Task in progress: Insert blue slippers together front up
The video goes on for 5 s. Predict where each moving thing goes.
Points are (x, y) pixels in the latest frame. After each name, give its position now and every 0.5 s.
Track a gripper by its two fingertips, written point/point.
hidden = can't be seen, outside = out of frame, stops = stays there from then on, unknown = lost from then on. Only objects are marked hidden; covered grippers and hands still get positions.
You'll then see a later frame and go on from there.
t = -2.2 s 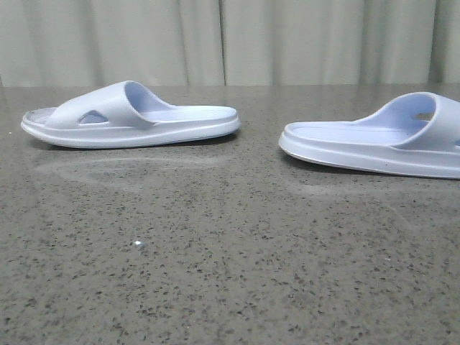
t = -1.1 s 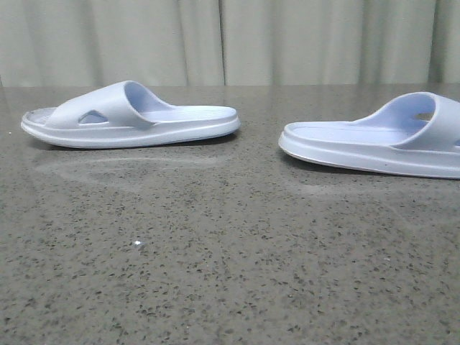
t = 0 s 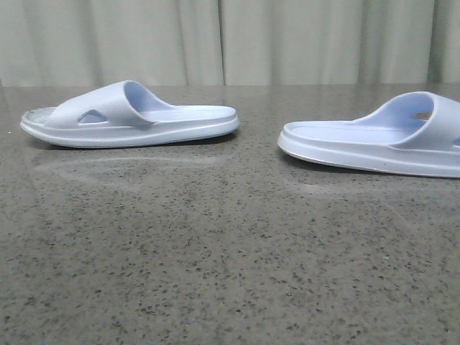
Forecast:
light blue slipper: (131, 119) (131, 119) (131, 119) (131, 119) (131, 119) (131, 119) (131, 119) (132, 118) (132, 111) (145, 88) (159, 65)
light blue slipper: (397, 140) (397, 140) (397, 140) (397, 140) (396, 140) (392, 137) (392, 137) (390, 133) (374, 113) (348, 88) (322, 63)
left gripper: outside outside outside outside outside outside (30, 97)/(8, 121) (55, 109)/(37, 134) (49, 102)/(34, 118) (64, 68)/(47, 83) (79, 34)/(60, 49)

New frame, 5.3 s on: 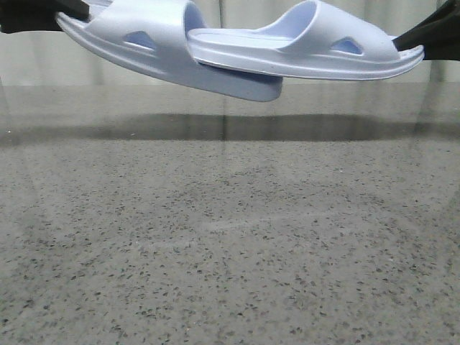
light blue slipper: (167, 52) (156, 63) (149, 75) (155, 94) (161, 113) (163, 121) stops
light blue slipper: (306, 47) (258, 57) (220, 66) (225, 71) (229, 76) (231, 80) (232, 84) (234, 87) stops
left gripper: (88, 13)/(68, 28) (84, 18)/(64, 32) (81, 26)/(61, 40) (84, 43)/(59, 60) (88, 60)/(58, 80) outside outside outside outside outside outside
right gripper: (394, 45)/(411, 58) (339, 57)/(355, 68) (300, 65)/(314, 75) (320, 53)/(332, 71) (341, 41)/(351, 67) outside outside outside outside outside outside

